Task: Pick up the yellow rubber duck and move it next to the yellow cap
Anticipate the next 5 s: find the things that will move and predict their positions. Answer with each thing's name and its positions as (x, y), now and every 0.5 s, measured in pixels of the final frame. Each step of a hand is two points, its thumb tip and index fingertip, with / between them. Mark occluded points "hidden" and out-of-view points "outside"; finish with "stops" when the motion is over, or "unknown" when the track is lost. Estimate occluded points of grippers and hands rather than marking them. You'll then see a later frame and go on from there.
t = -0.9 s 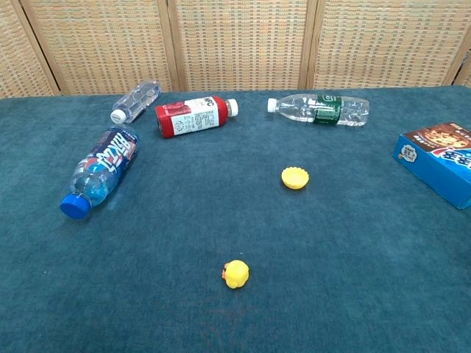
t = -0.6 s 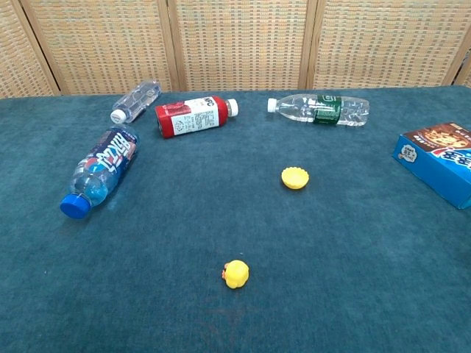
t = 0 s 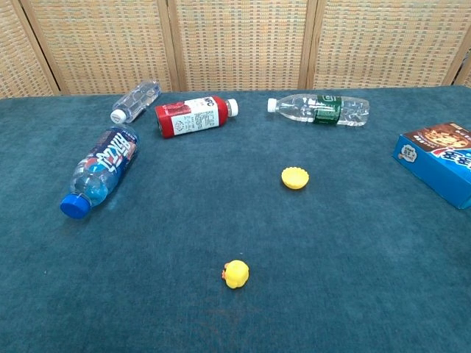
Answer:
yellow rubber duck: (235, 274) (235, 274) (235, 274) (235, 274) (235, 274) (235, 274) (237, 276) (241, 280) (242, 276) (259, 226) (276, 174)
five-fingered robot hand: outside (407, 190)/(372, 106) (286, 239)/(255, 185) (252, 273)/(223, 221) (245, 285)/(219, 236) (244, 298)/(222, 255) (243, 297)/(226, 261) (243, 297)/(231, 267) (244, 292)/(233, 263) (261, 241)/(250, 214) (277, 186)/(268, 163)

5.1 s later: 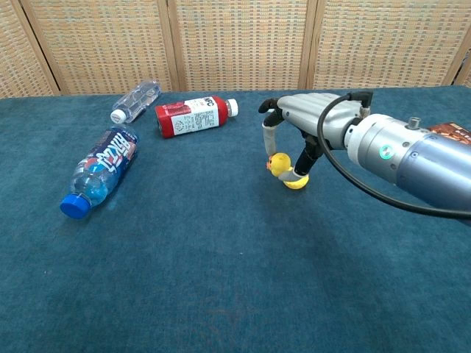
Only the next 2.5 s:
yellow rubber duck: (279, 164) (292, 161) (294, 174) stops
five-fingered robot hand: (280, 176)/(272, 154) (293, 171)/(285, 152) (293, 184)/(286, 165) (298, 177)/(288, 157) (304, 168)/(292, 145) (401, 163)/(372, 98)

